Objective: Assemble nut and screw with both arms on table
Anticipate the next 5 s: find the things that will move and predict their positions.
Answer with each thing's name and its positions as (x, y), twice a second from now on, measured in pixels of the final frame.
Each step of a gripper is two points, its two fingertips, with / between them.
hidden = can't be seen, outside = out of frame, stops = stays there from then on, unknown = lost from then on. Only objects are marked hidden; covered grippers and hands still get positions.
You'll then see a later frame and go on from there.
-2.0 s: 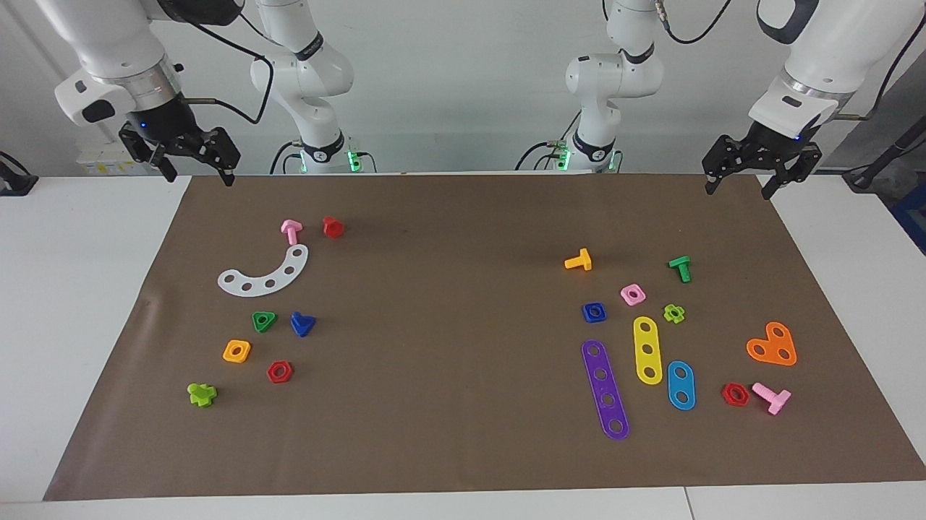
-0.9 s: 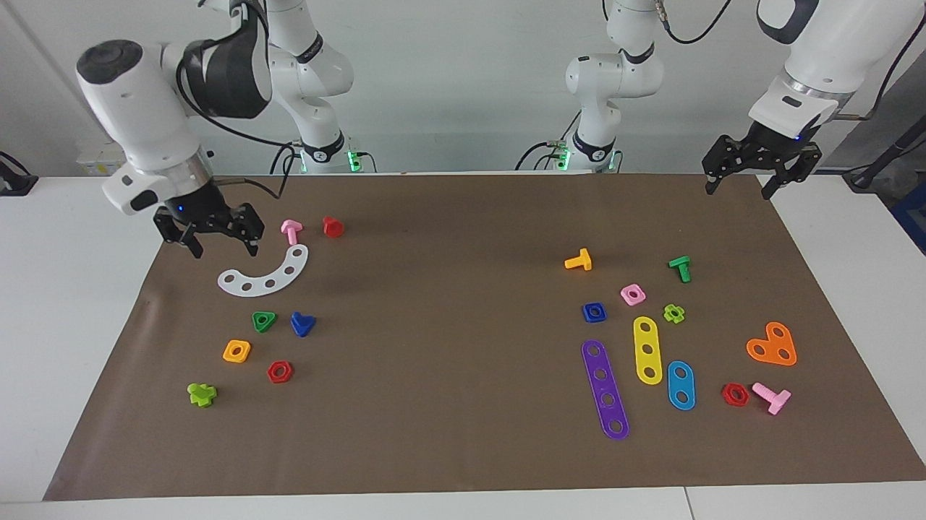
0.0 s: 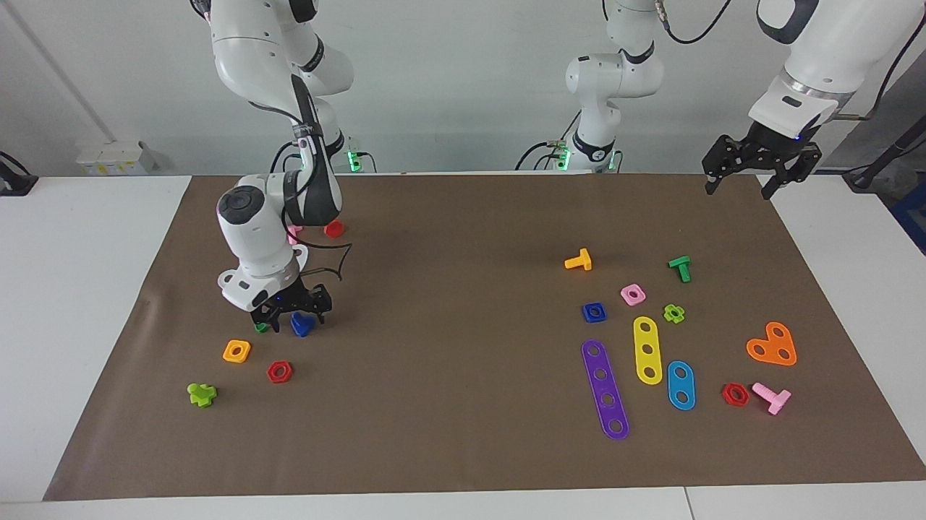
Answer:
blue screw with triangular head: (302, 324) (301, 325) (302, 325) (301, 323) (321, 312) (412, 297) (470, 301) (466, 309) stops
robot's left gripper: (713, 189)/(767, 193) (713, 189)/(767, 193) (713, 189)/(767, 193) (713, 189)/(767, 193) (713, 189)/(767, 193) (713, 189)/(767, 193) (713, 189)/(767, 193) (712, 189)/(765, 193) (707, 192)/(761, 196) (686, 224)/(739, 228) (624, 285)/(670, 287)
robot's right gripper: (279, 329)/(320, 322) (289, 330)/(310, 326) (292, 329)/(309, 325) (295, 328)/(304, 327) (302, 313)/(312, 311) (409, 298)/(418, 297) (467, 303)/(475, 303) (462, 312)/(470, 312) (450, 310)/(477, 312) (365, 285)/(412, 292) (235, 241)/(285, 246)

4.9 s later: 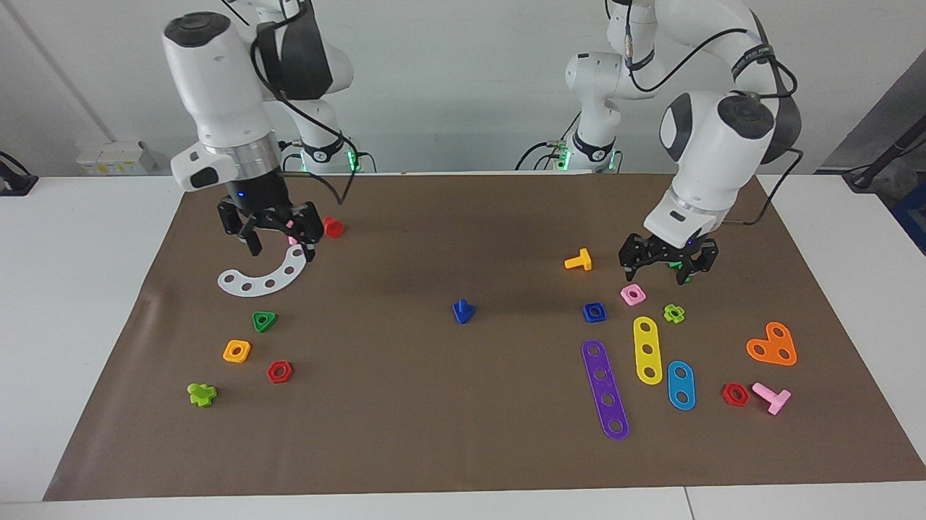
blue square nut: (593, 312) (593, 312) (593, 312) (595, 312) (586, 310) (542, 313) (487, 312) (469, 305) stops
robot's left gripper: (631, 277)/(678, 280) (600, 302)/(641, 303) (579, 312)/(616, 312) (582, 312)/(610, 312) (583, 309)/(602, 307) (532, 314)/(552, 312) (478, 313)/(498, 311) (460, 307)/(480, 306) stops
robot's right gripper: (256, 252)/(306, 257) (175, 197)/(226, 202) (165, 172)/(217, 176) (170, 173)/(222, 177) stops

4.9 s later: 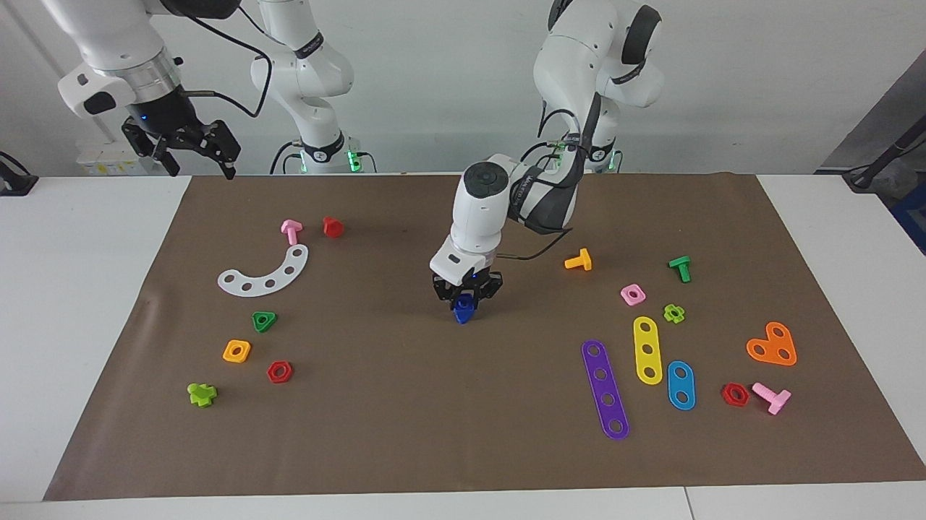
robot's left gripper: (454, 304)/(473, 303) (455, 303)/(474, 302) (455, 302)/(474, 301) (456, 304)/(475, 303) (449, 304)/(481, 302) (453, 301)/(494, 299) (549, 277)/(593, 277) (661, 241)/(708, 242) (723, 189)/(776, 190) stops

